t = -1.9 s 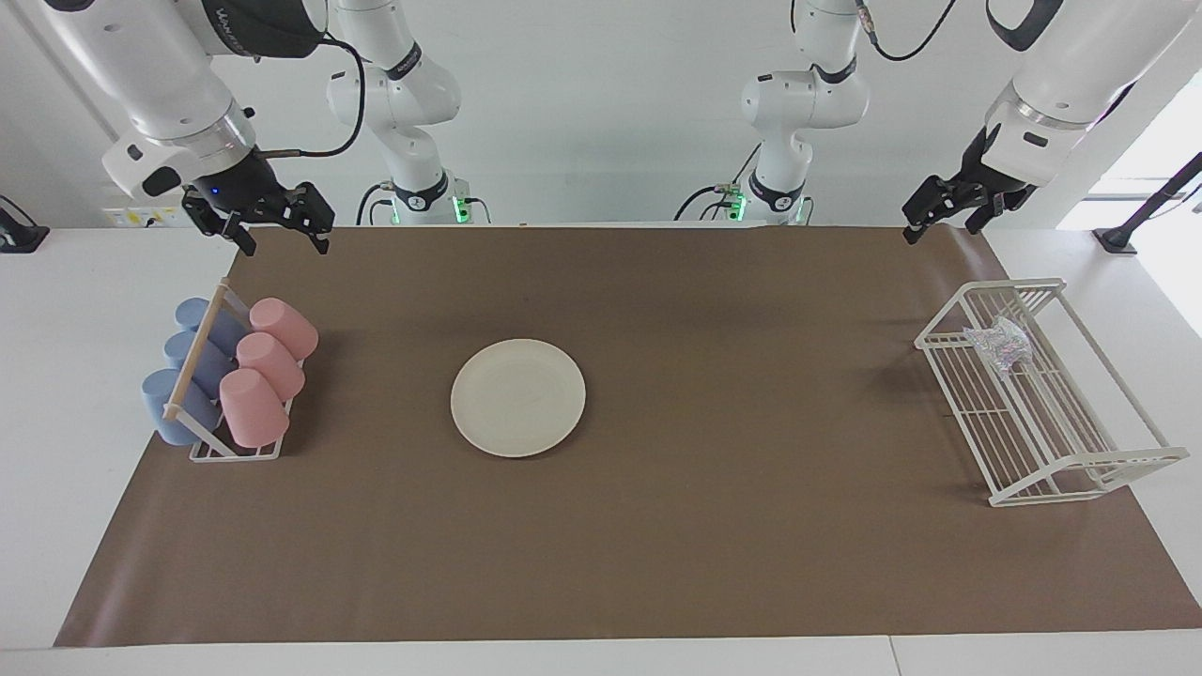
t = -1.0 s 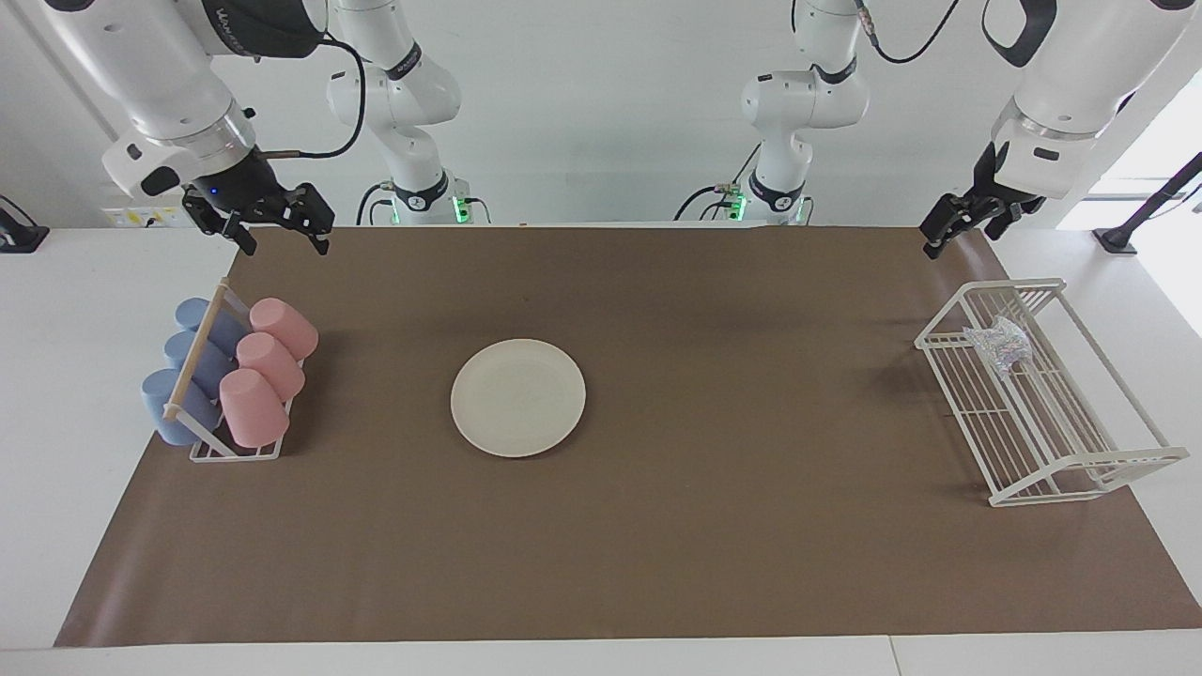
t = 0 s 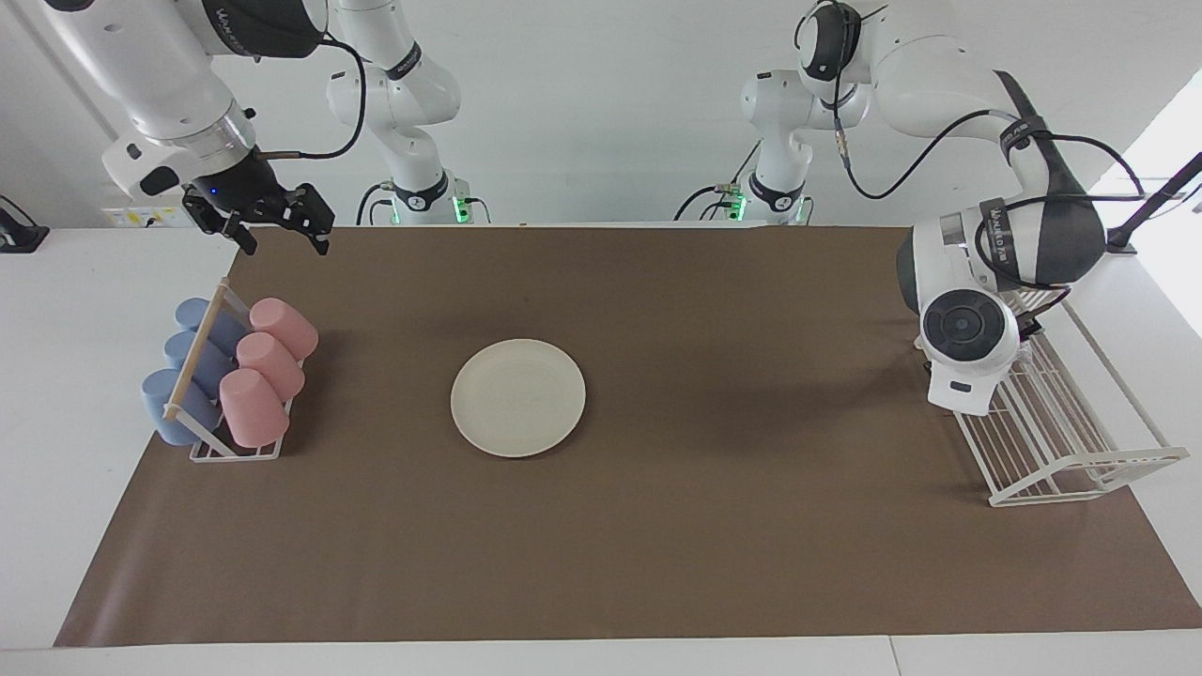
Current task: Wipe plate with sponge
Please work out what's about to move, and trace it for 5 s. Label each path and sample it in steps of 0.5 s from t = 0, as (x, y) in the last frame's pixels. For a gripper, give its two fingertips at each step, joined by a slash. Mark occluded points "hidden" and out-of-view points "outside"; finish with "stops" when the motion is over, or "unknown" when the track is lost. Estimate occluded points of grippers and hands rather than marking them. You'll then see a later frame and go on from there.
silver mesh sponge: hidden hidden hidden hidden hidden hidden (873, 310) (804, 305) (723, 262) (691, 222) (669, 203)
robot's left gripper: (957, 367)/(1017, 336) (971, 376)/(1030, 347) (973, 376)/(1030, 349) (972, 373)/(1022, 350) (1005, 352)/(1009, 350) (962, 332)/(965, 330) (897, 316)/(899, 315) (835, 323)/(835, 323) (744, 269)/(745, 270) (712, 229)/(712, 231) (688, 211)/(688, 213)
robot's right gripper: (256, 250)/(323, 251) (256, 250)/(324, 251) (256, 250)/(324, 251) (262, 250)/(330, 251) (262, 250)/(330, 251) (266, 249)/(333, 252) (285, 231)/(346, 246) (323, 221)/(372, 248) (447, 187)/(479, 226) (599, 167)/(617, 203) (602, 176)/(621, 211)

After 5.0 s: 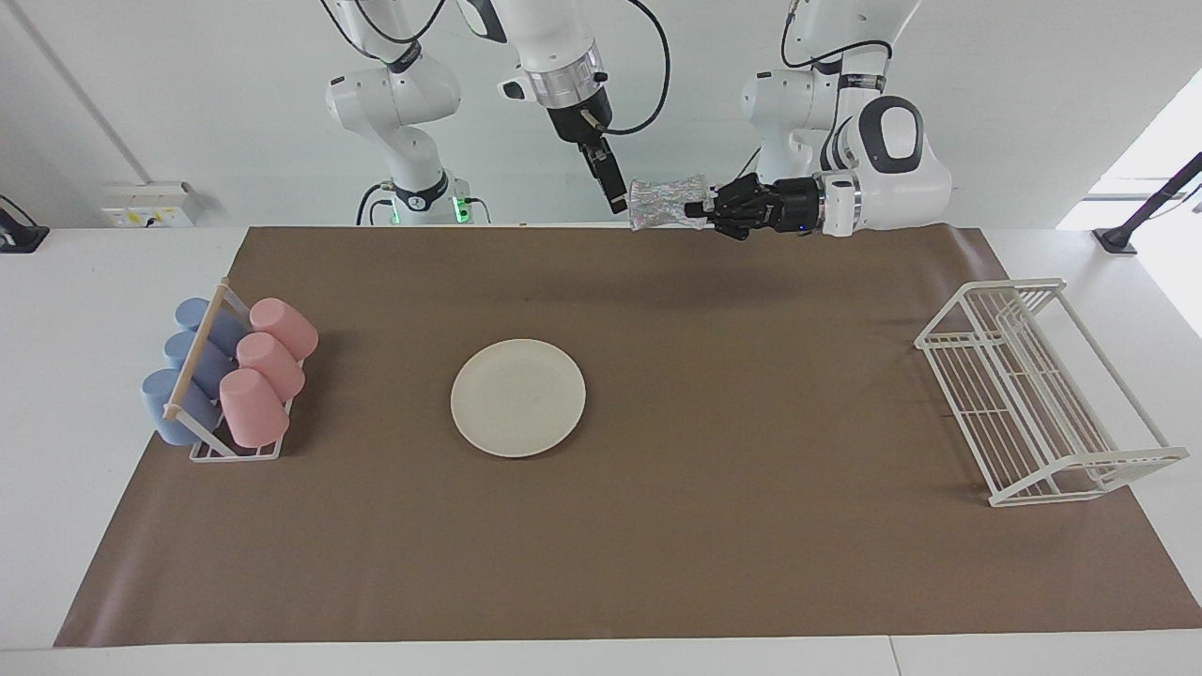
silver mesh sponge: (669, 203) (654, 199) (654, 199) (654, 199) (655, 195) (655, 195) (654, 195) (607, 247) (565, 329) (549, 359) (520, 381)
robot's left gripper: (688, 211)/(688, 213) (673, 208)/(673, 210) (672, 207)/(672, 210) (674, 207)/(673, 209) (673, 205)/(673, 207) (673, 202)/(672, 205) (674, 193)/(674, 209) (687, 186)/(688, 222) (706, 209)/(720, 239) (724, 239)/(753, 260) (757, 262)/(797, 276)
robot's right gripper: (602, 176)/(621, 211) (643, 152)/(656, 188) (647, 157)/(661, 193) (632, 187)/(647, 221) (646, 188)/(660, 220) (652, 204)/(658, 216) (653, 210)/(655, 214) (594, 261)/(597, 264) (559, 346)/(562, 350) (538, 384)/(540, 387) (528, 389)/(531, 392)

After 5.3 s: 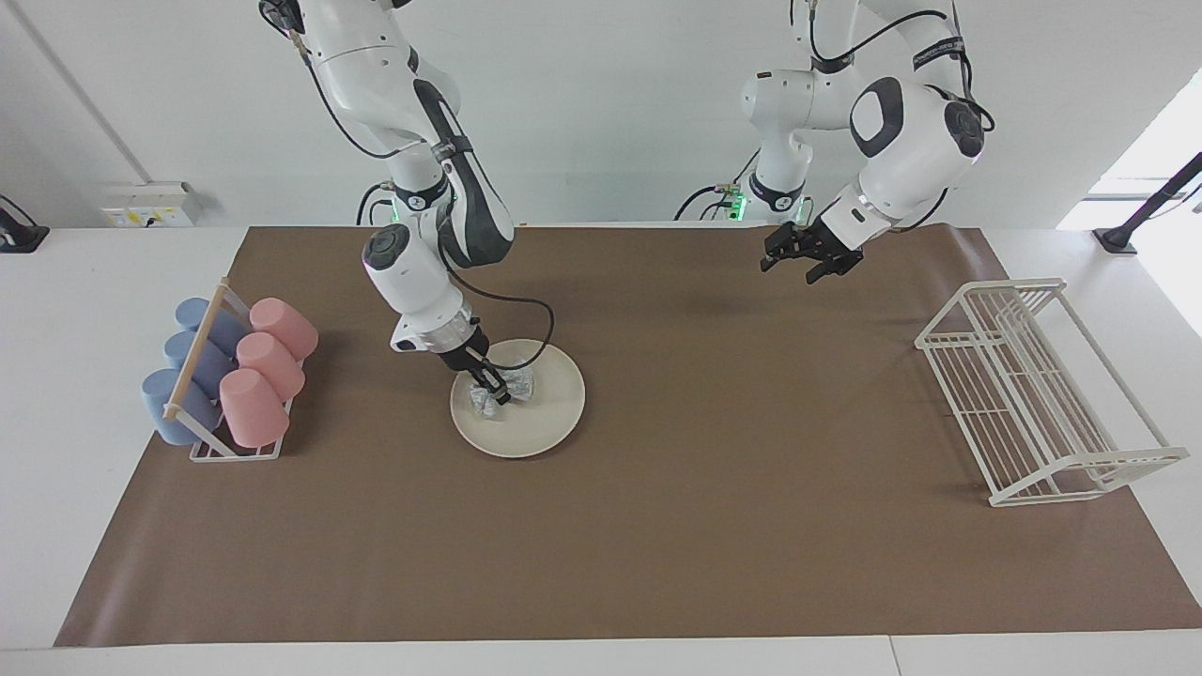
silver mesh sponge: (500, 389) (512, 388) (542, 377) (512, 391) (521, 387) (550, 377) (559, 326) (559, 255) (584, 193) stops
robot's left gripper: (764, 268)/(806, 280) (765, 269)/(807, 280) (766, 269)/(807, 281) (766, 270)/(807, 281) (766, 270)/(808, 281) (766, 270)/(808, 281) (771, 272)/(812, 281) (739, 257)/(760, 271) (720, 228)/(719, 248) (657, 194)/(658, 212) (605, 177)/(612, 195)
robot's right gripper: (503, 398)/(506, 401) (512, 396)/(515, 399) (547, 385)/(549, 388) (511, 401)/(513, 404) (511, 401)/(514, 404) (557, 383)/(559, 386) (568, 359)/(570, 362) (554, 258)/(556, 262) (579, 207)/(581, 211) stops

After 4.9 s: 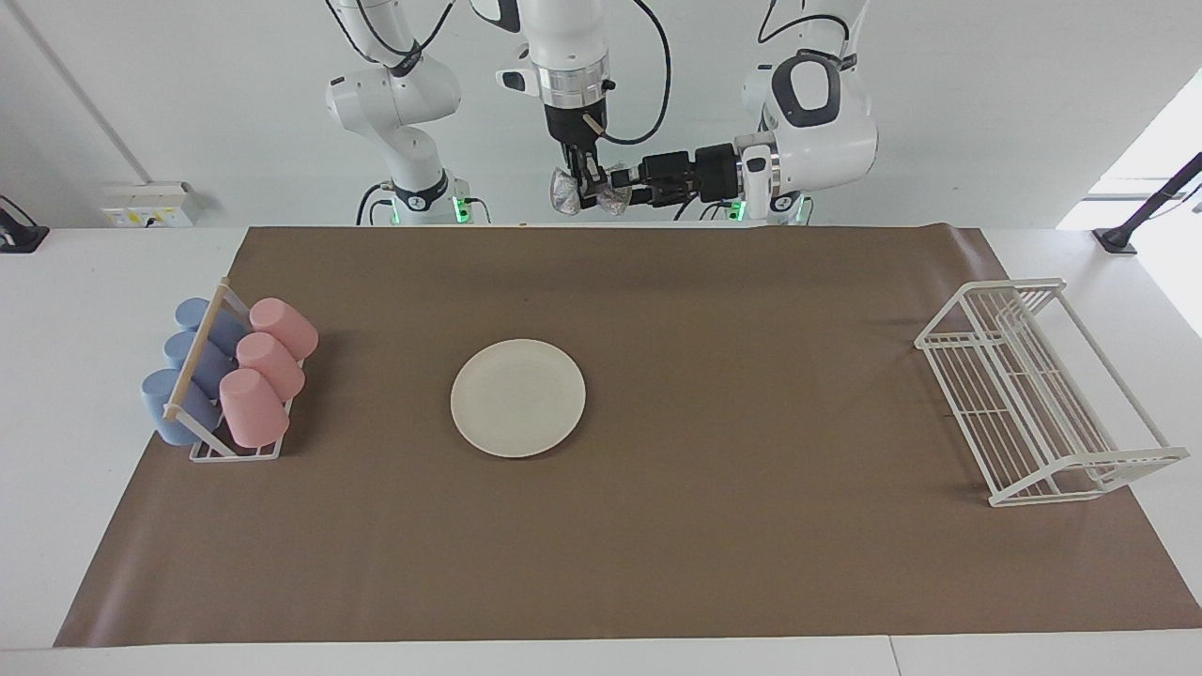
silver mesh sponge: (590, 192) (590, 192) (588, 192) (589, 192) (599, 204) (633, 235) (691, 269) (781, 287) (871, 294) (968, 299) (1012, 341)
robot's left gripper: (614, 178)/(620, 197) (614, 181)/(619, 197) (607, 185)/(608, 188) (609, 185)/(609, 186) (615, 193)/(615, 194) (645, 228)/(647, 228) (698, 257)/(701, 256) (784, 273)/(787, 271) (864, 282)/(867, 279) (959, 279)/(962, 276) (1005, 336)/(1008, 332)
robot's right gripper: (587, 202)/(589, 207) (586, 203)/(588, 207) (585, 203)/(587, 208) (578, 197)/(589, 215) (480, 215)/(526, 242) (343, 252)/(406, 259) (310, 261)/(378, 258) (268, 254)/(337, 250) (263, 251)/(331, 247) (248, 249)/(316, 248) (233, 244)/(300, 245)

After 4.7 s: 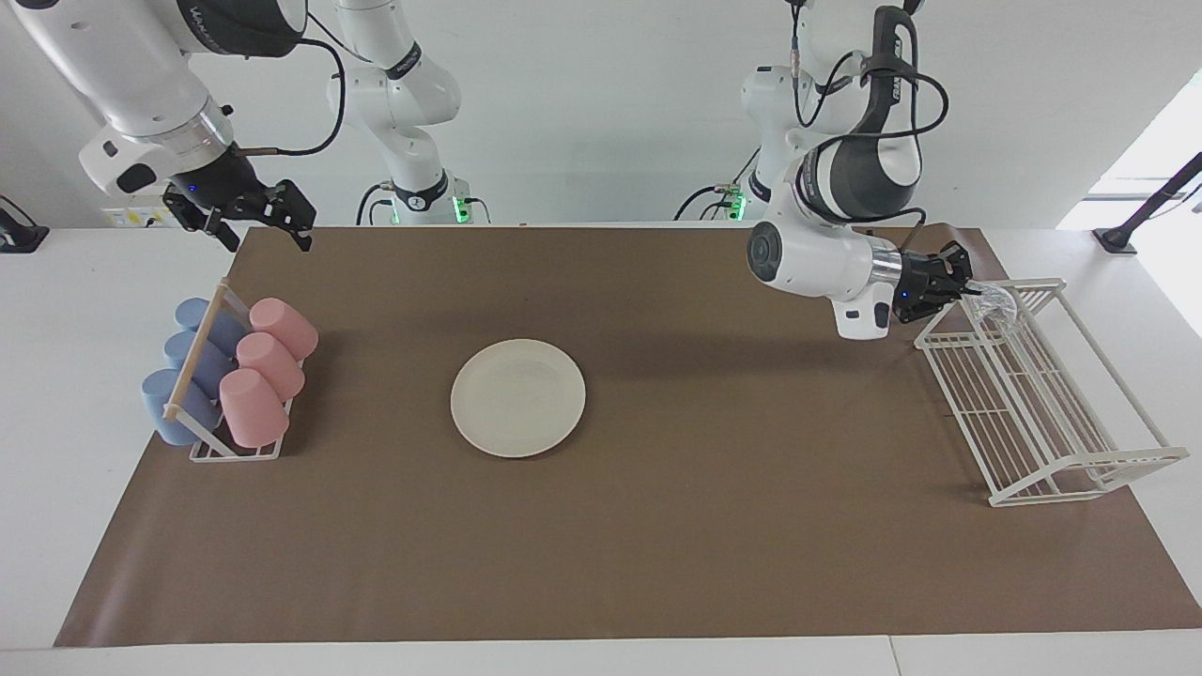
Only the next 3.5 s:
silver mesh sponge: (994, 306) (1022, 359) (1017, 365) stops
robot's left gripper: (974, 293)/(977, 289) (1008, 350)/(1011, 347) (997, 357)/(999, 354) (1007, 361)/(1010, 358) (1008, 367)/(1017, 357) (987, 384)/(1027, 339) (946, 387)/(990, 345) (913, 325)/(967, 293)

